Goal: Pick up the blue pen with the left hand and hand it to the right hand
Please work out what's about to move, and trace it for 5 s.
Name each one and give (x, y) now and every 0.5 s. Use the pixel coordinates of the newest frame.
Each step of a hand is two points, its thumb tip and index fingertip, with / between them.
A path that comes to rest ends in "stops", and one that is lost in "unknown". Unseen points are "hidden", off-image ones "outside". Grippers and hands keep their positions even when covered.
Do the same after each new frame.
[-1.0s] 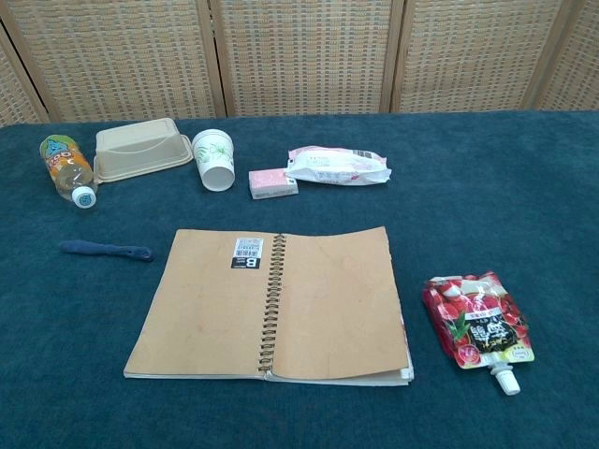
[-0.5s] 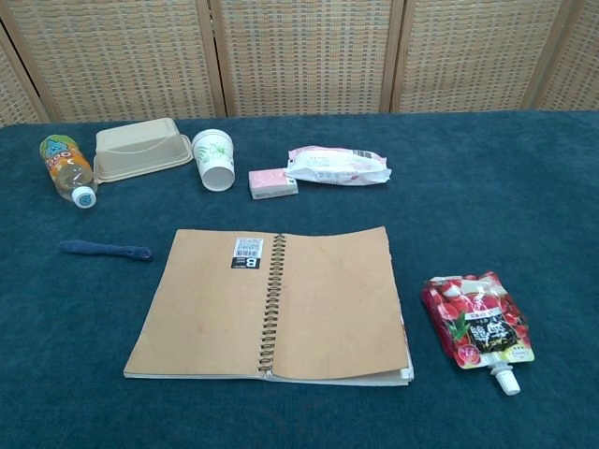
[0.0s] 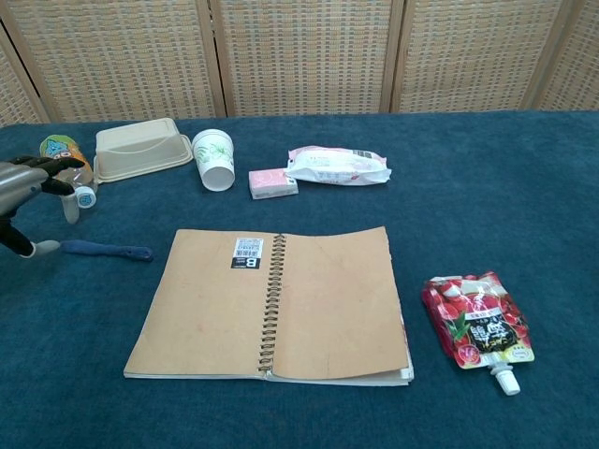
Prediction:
blue pen-shaped clay stick: (107, 250) (107, 250) (107, 250) (108, 248) (108, 247) (105, 247) (101, 244) (100, 231) (148, 184) (265, 153) (340, 160)
left robot hand: (58, 245)/(73, 222) (86, 249)/(98, 234) (93, 251)/(101, 242) (97, 251)/(103, 244) (97, 251)/(101, 245) (95, 255)/(95, 246) (91, 252)/(93, 244) (87, 237)/(91, 230) (135, 197)/(140, 187) (249, 176)/(254, 167) (318, 184)/(324, 178)
right robot hand: outside outside outside outside outside outside outside outside outside (578, 168)/(523, 79) (460, 164)/(420, 99)

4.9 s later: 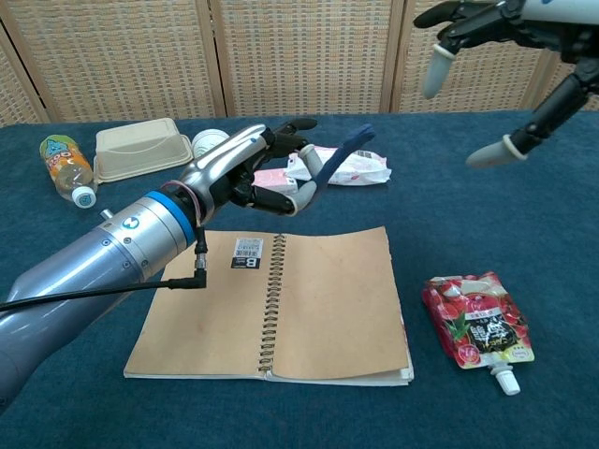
blue pen-shaped clay stick: (336, 160) (363, 157) (361, 155) (366, 151) (368, 150) (372, 149) (364, 145) (359, 138) (392, 132) (541, 142) (563, 148)
left robot hand: (314, 185)/(320, 179) (339, 179)/(346, 172) (336, 176)/(343, 169) (339, 172)/(345, 165) (340, 171)/(346, 165) (342, 174)/(348, 166) (329, 162)/(336, 155) (294, 150)/(301, 146) (220, 135)/(228, 132) (123, 109)/(131, 109) (67, 86)/(77, 86)
right robot hand: (469, 162)/(428, 96) (402, 175)/(369, 117) (387, 143)/(377, 112) (388, 144)/(379, 120) (387, 142)/(378, 125) (387, 139)/(379, 127) (393, 134)/(387, 124) (415, 130)/(409, 122) (470, 122)/(462, 114) (550, 105)/(544, 101) (597, 99)/(595, 95)

